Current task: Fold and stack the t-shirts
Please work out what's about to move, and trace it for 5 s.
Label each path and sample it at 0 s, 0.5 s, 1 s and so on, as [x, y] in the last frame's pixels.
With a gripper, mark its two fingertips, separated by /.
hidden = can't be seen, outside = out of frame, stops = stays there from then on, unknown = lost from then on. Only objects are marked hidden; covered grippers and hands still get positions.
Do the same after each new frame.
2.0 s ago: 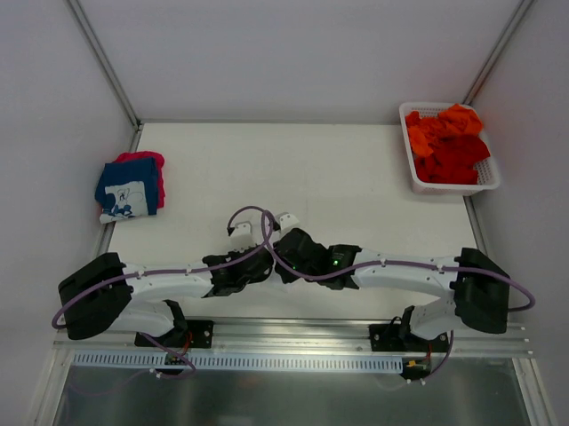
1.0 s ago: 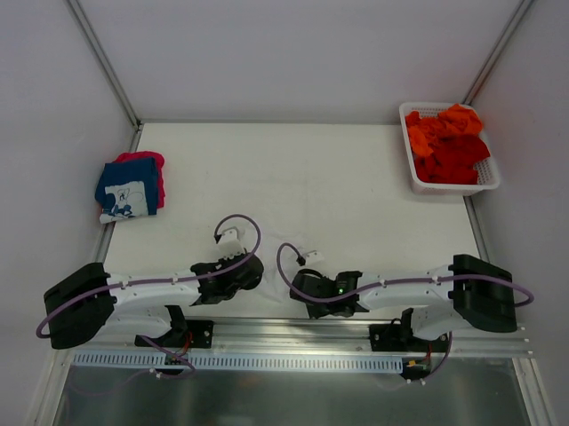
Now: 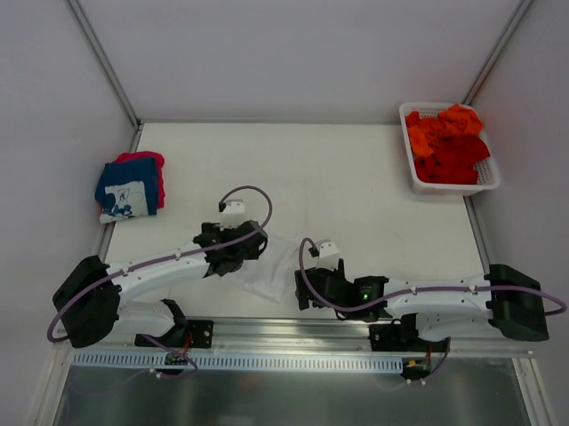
white t-shirt: [269, 267] [269, 267] [267, 266] [268, 266] [279, 271] [285, 274] stops
robot's left gripper: [215, 245]/[247, 245] [215, 260]/[246, 258] [232, 259]/[260, 258] [235, 260]/[262, 258] [254, 280]/[278, 277] [239, 279]/[264, 276] [233, 282]/[256, 279] [252, 279]/[272, 277] [259, 281]/[277, 280] [256, 283]/[274, 282] [255, 286]/[273, 284]
robot's right gripper: [297, 292]/[322, 284] [285, 281]/[308, 278] [257, 278]/[276, 276] [272, 283]/[294, 278] [297, 275]/[322, 270] [303, 275]/[328, 269] [302, 276]/[328, 270] [301, 278]/[327, 271] [302, 277]/[328, 271] [298, 278]/[324, 271] [298, 279]/[320, 272]

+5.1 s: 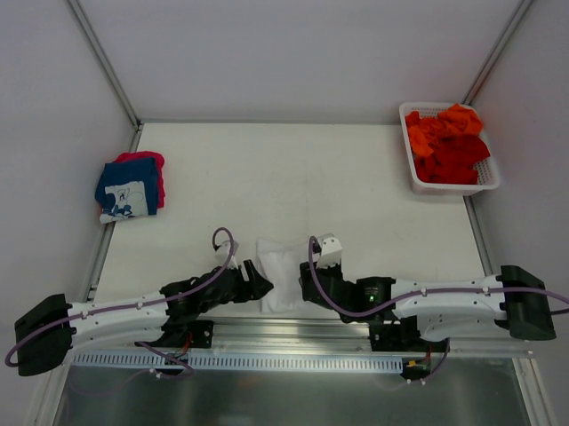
robot's left gripper: [255, 285]/[272, 284] [275, 261]/[276, 261] [268, 269]/[270, 269] [243, 272]/[254, 271] [261, 259]/[262, 259] [273, 273]/[274, 273] [271, 278]/[273, 278] [264, 280]/[265, 280] [268, 278]/[269, 278] [271, 277]/[272, 276] [264, 278]/[265, 278]
robot's right gripper: [300, 279]/[316, 273] [293, 277]/[293, 277] [291, 280]/[292, 280] [286, 279]/[286, 279] [284, 279]/[284, 279] [293, 282]/[293, 282] [311, 280]/[311, 280] [320, 286]/[320, 286] [306, 266]/[306, 266] [305, 274]/[305, 274] [298, 277]/[298, 277]

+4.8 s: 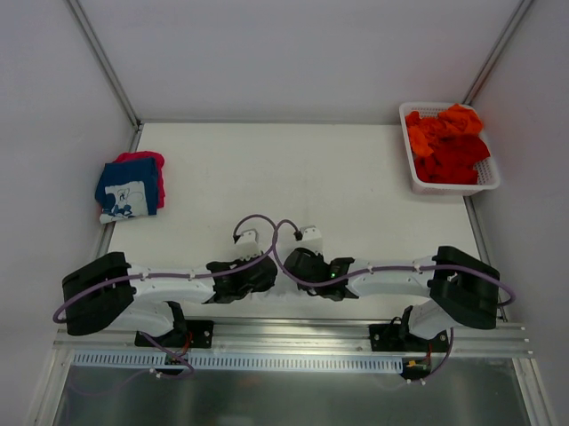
robot's left gripper: [269, 278]/[270, 277] [261, 260]/[262, 260] [249, 260]/[250, 260] [245, 272]/[246, 272] [253, 275]/[254, 275] [257, 276]/[258, 276] [233, 266]/[264, 265] [225, 280]/[250, 278] [236, 284]/[257, 283] [248, 281]/[267, 282] [254, 280]/[272, 282]
robot's right gripper: [301, 276]/[301, 276] [296, 280]/[296, 280] [295, 281]/[295, 281] [295, 281]/[295, 281] [298, 285]/[298, 285] [309, 281]/[309, 281] [316, 270]/[339, 267] [317, 293]/[338, 291] [314, 295]/[335, 294] [317, 292]/[338, 292] [313, 293]/[333, 292]

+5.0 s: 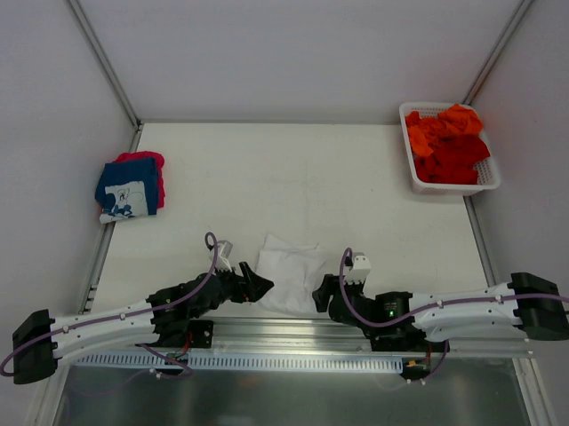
white t-shirt: [290, 277] [290, 277] [290, 277] [288, 277] [275, 275] [281, 277] [292, 278] stops
robot's left gripper: [254, 280]/[272, 282] [254, 280]/[272, 282] [254, 280]/[272, 282] [256, 278]/[273, 280] [256, 277]/[273, 279] [255, 278]/[272, 279] [248, 287]/[266, 288] [254, 279]/[271, 278] [278, 283]/[291, 284] [276, 286]/[288, 286] [263, 283]/[276, 284]
robot's right gripper: [314, 293]/[334, 292] [312, 285]/[331, 285] [312, 287]/[332, 286] [308, 285]/[327, 286] [282, 283]/[296, 283] [301, 288]/[302, 288] [313, 286]/[314, 285] stops

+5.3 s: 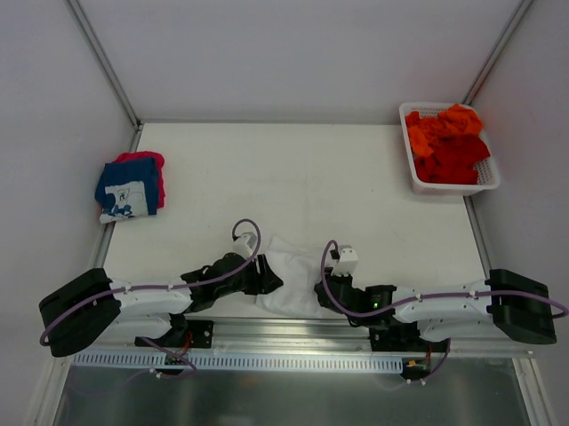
white t-shirt: [293, 278] [292, 278] [296, 278] [298, 278] [298, 271] [296, 262] [295, 257] [296, 259] [297, 263] [292, 247] [279, 234]
robot's left gripper: [270, 281]/[282, 281] [274, 284]/[275, 284] [278, 277]/[279, 277] [286, 273]/[287, 273] [258, 275]/[284, 275] [251, 275]/[279, 273] [263, 268]/[285, 266] [278, 266]/[296, 265] [293, 274]/[296, 274] [288, 261]/[289, 261] [274, 225]/[276, 225]
robot's right gripper: [317, 287]/[317, 287] [316, 287]/[317, 287] [316, 288]/[317, 288] [316, 287]/[317, 287] [317, 287]/[318, 287] [320, 270]/[321, 270] [320, 263]/[320, 263] [318, 260]/[319, 260] [318, 260]/[319, 260] [310, 264]/[337, 263] [314, 263]/[342, 262]

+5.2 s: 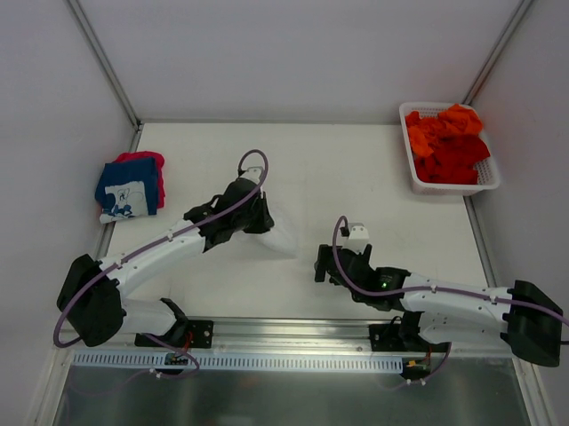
white t-shirt: [274, 231] [267, 241] [261, 255] [264, 254] [267, 253] [268, 252] [267, 252] [266, 253] [249, 242] [219, 226] [204, 217]
robot's left gripper: [271, 222]/[272, 222] [259, 242]/[260, 242] [245, 271]/[247, 271] [248, 268]/[249, 268] [250, 266]/[251, 266] [252, 265]/[254, 264] [252, 264]/[254, 264] [251, 265]/[253, 265] [237, 254]/[239, 254] [207, 222]/[209, 221] [180, 213]/[181, 212]
robot's right gripper: [316, 264]/[344, 263] [309, 262]/[337, 261] [291, 248]/[316, 249] [273, 239]/[295, 241] [273, 239]/[293, 241] [270, 241]/[290, 244] [269, 253]/[291, 253] [271, 253]/[276, 253] [252, 244]/[253, 244] [211, 211]/[212, 211] [192, 203]/[193, 203]

